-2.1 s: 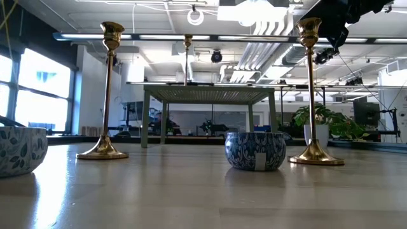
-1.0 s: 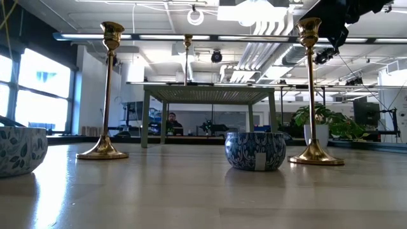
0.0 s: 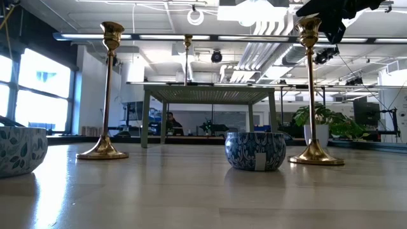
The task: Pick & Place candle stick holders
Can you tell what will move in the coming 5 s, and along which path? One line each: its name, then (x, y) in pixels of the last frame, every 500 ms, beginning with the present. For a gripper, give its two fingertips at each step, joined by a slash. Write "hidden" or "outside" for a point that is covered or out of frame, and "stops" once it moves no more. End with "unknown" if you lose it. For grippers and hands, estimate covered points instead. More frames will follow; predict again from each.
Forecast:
pale patterned candle tin: hidden (5, 67) (57, 24) (122, 17) (159, 38) (167, 49) (175, 59) (179, 68) (179, 76) (181, 82) (181, 82)
robot's left gripper: outside (26, 88)/outside (80, 30)/(57, 12) (138, 29)/(127, 17) (168, 50)/(158, 40) (179, 65)/(170, 57) (182, 67)/(175, 61) (182, 81)/(176, 75) (183, 82)/(176, 77) (178, 84)/(172, 82) (173, 82)/(166, 80)
robot's right gripper: (296, 15)/(295, 28) (293, 9)/(292, 22) (276, 20)/(278, 32) outside outside outside outside outside outside stops

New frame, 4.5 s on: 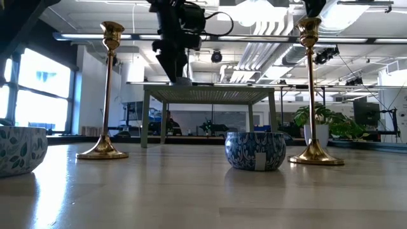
robot's left gripper: (178, 84)/(172, 82) (173, 82)/(166, 80) (157, 61)/(151, 60) (158, 16)/outside outside outside outside outside outside stops
robot's right gripper: outside outside outside outside (309, 28)/(305, 36) (334, 51)/(326, 59) (350, 48)/(331, 60) (311, 68)/(308, 79) (321, 49)/(314, 67) (317, 39)/(309, 59) (308, 39)/(302, 58)

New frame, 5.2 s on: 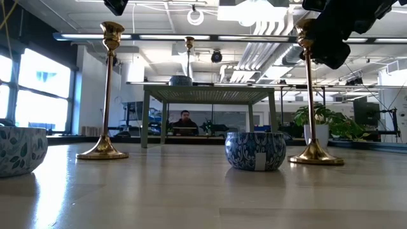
brass candlestick holder: (311, 93) (308, 94) (308, 94) (307, 94) (292, 82) (260, 0) (233, 0) (224, 36) (218, 56) (214, 63) (213, 65)
robot's left gripper: outside outside outside outside outside outside (140, 9)/outside (130, 4)/outside (120, 7)/outside stops
robot's right gripper: (306, 37)/(299, 56) (298, 33)/(293, 52) (298, 34)/(293, 52) (295, 40)/(292, 49) (282, 31)/(280, 39) outside outside (222, 12)/(224, 15) (213, 30)/(215, 33) (210, 43)/(212, 45) (208, 45)/(211, 47)

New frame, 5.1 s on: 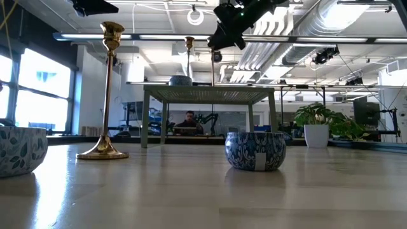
robot's left gripper: (120, 10)/outside (119, 12)/outside (119, 12)/outside (119, 12)/outside (118, 12)/outside (112, 21)/outside (107, 30)/(97, 11) (99, 23)/(87, 2) (93, 19)/outside (91, 22)/(78, 1) (91, 23)/(77, 3)
robot's right gripper: (209, 45)/(211, 48) (208, 40)/(214, 46) (217, 5)/(221, 11) outside outside outside outside outside outside outside outside

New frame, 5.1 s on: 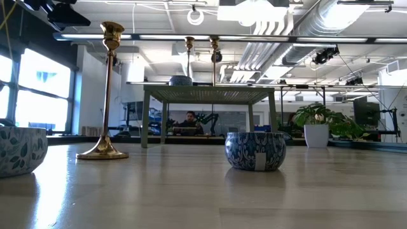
blue patterned candle tin: (256, 151) (256, 151) (256, 151) (256, 151) (256, 151) (256, 151) (256, 151) (256, 151) (255, 152) (250, 152) (246, 152)
robot's left gripper: (90, 24)/(77, 3) (91, 24)/(77, 3) (88, 24)/(72, 3) (82, 26)/(62, 3) (78, 24)/outside (76, 27)/(53, 1) stops
robot's right gripper: outside outside (253, 7)/(239, 38) (247, 42)/(238, 63) (234, 72)/(243, 87) (248, 103)/(293, 108) (235, 116)/(285, 126) (229, 118)/(277, 129) (228, 150)/(278, 160) (208, 141)/(261, 164) (213, 147)/(265, 163)

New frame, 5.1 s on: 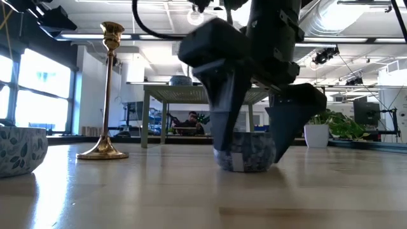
blue patterned candle tin: (245, 152) (256, 151) (267, 151) (268, 151) (268, 151) (268, 151) (268, 151) (272, 146) (274, 123) (261, 48) (243, 37)
robot's right gripper: (219, 150)/(270, 164) (251, 161)/(296, 163) (245, 160)/(290, 162) (229, 155)/(275, 161) (230, 155)/(275, 161) (235, 156)/(281, 162) (240, 157)/(285, 161) (246, 158)/(279, 161) (253, 129)/(284, 135) (243, 44)/(267, 60) (230, 36)/(246, 47)

